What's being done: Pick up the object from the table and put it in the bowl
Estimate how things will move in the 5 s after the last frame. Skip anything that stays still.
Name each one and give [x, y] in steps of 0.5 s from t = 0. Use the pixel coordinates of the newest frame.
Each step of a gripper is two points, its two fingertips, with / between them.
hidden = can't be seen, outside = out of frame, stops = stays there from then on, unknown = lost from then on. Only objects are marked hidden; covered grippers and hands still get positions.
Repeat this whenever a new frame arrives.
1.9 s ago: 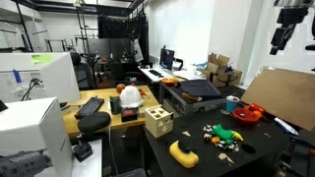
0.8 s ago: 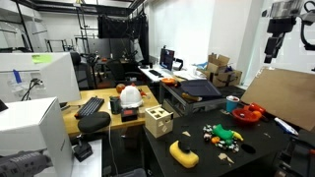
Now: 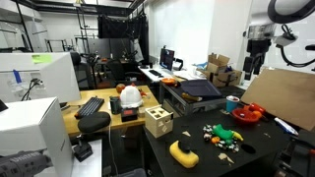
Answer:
gripper: [255, 74]/[247, 79] [248, 90]/[236, 94] [247, 106]/[232, 110] [242, 119]/[226, 124] [231, 126]/[215, 129] [223, 130]/[208, 132] [219, 132]/[203, 132] [217, 135]/[202, 133] stops

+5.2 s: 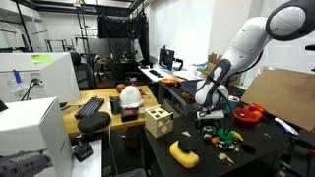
small black and white toy: [207, 137] [207, 137] [207, 137] [207, 137] [207, 137] [207, 137] [207, 137] [207, 137] [207, 135] [206, 128] [210, 122]
gripper: [216, 134]/[201, 135] [217, 135]/[202, 136] [217, 137]/[203, 138] [216, 138]/[201, 137] [215, 137]/[200, 136] [213, 137]/[199, 136] [214, 138]/[201, 138] [211, 139]/[204, 139] [211, 137]/[204, 137] [209, 131]/[203, 130] [210, 123]/[204, 120]

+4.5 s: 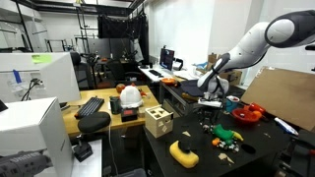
small black and white toy: [206, 128] [210, 121] [214, 115] [219, 109] [228, 108] [236, 108] [241, 111] [242, 114] stops
gripper: [209, 131]/[203, 129] [210, 122]/[205, 119] [212, 115]/[207, 111] [221, 113]/[216, 109] [230, 111]/[226, 108] [238, 110]/[234, 107] [245, 111]/[241, 108] [248, 113]/[244, 109] [242, 113]/[232, 107] [234, 114]/[221, 109] [233, 113]/[219, 111]

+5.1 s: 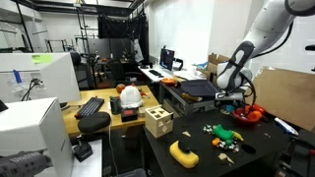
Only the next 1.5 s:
gripper: [235, 112]/[220, 112] [244, 104]/[230, 109] [246, 95]/[233, 100] [246, 90]/[233, 92]

